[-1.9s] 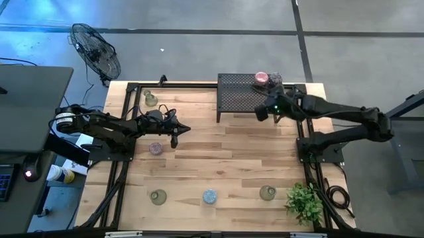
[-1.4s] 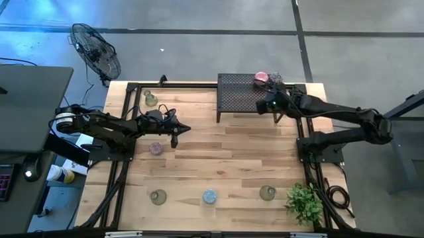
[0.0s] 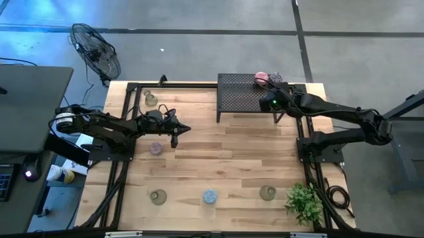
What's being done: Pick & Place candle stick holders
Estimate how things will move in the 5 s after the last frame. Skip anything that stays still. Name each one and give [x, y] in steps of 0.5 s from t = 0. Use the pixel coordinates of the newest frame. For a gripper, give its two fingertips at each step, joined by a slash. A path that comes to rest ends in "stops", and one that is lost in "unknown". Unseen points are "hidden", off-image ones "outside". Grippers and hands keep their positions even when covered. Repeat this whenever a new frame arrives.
clear glass candlestick holder: [158, 197] [158, 197] [158, 197] [158, 197] hidden [158, 197] hidden hidden hidden [218, 149] [218, 149]
robot's left gripper: [191, 128]/[191, 128] [191, 129]/[191, 129] [190, 144]/[190, 144] [166, 175]/[167, 178] [151, 187]/[158, 201] [151, 185]/[159, 202] [152, 191]/[156, 200] [165, 175]/[168, 182] [210, 145]/[210, 152] [218, 141]/[218, 148] [215, 138]/[214, 149]
robot's right gripper: [274, 95]/[274, 95] [269, 99]/[269, 99] [248, 121]/[248, 121] [246, 128]/[246, 128] stops

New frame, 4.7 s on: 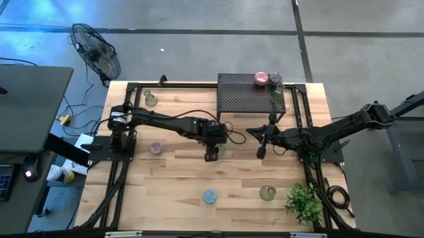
clear glass candlestick holder: [218, 149] [218, 149] [218, 149] [218, 149] [218, 148] [220, 145] [239, 120] [258, 101] [262, 98] stops
robot's left gripper: [218, 140]/[218, 149] [208, 139]/[207, 147] [198, 132]/[198, 132] [194, 123]/[194, 124] stops
robot's right gripper: [246, 130]/[246, 130] [247, 129]/[247, 129] [237, 143]/[238, 142] [216, 154]/[223, 142] [213, 149]/[220, 138] [215, 147]/[218, 142] [236, 115]/[242, 111] [251, 92]/[258, 90] [257, 86]/[265, 85] stops

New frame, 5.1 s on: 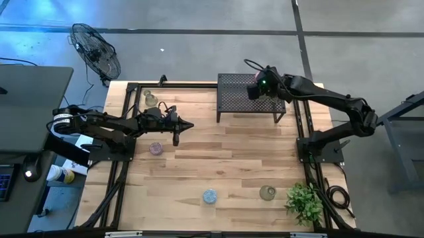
robot's right gripper: [256, 86]/[264, 84] [257, 87]/[264, 85] [257, 88]/[265, 85] [256, 88]/[267, 85] [258, 87]/[269, 83] [260, 85]/[271, 82] [261, 80]/[270, 76] [237, 119]/[237, 118] [217, 168]/[218, 167] [210, 202]/[212, 187] [209, 206]/[209, 188]

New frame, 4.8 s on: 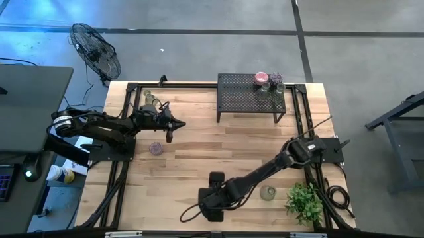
robot's right gripper: [208, 207]/[209, 188] [211, 206]/[210, 189] [209, 205]/[208, 192] [206, 162]/[212, 149] [230, 88]/[241, 81] [238, 77]/[247, 71] [237, 80]/[246, 74] stops

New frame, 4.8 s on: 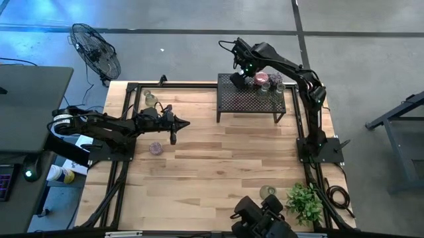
robot's right gripper: [240, 81]/[249, 74] [239, 81]/[249, 74] [238, 76]/[248, 68] [236, 73]/[242, 66] [237, 117]/[238, 116] [260, 160]/[260, 160] [271, 191]/[277, 190] [268, 197]/[280, 191] [267, 195]/[276, 190] stops

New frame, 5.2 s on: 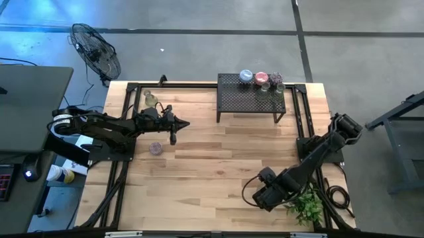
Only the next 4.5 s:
robot's right gripper: [266, 193]/[271, 189] [252, 176]/[256, 171] [238, 161]/[243, 156] [237, 157]/[243, 151] [234, 156]/[241, 148] [233, 155]/[237, 150] [232, 115]/[237, 110] [241, 91]/[245, 85] [242, 90]/[246, 85] [244, 89]/[248, 84]

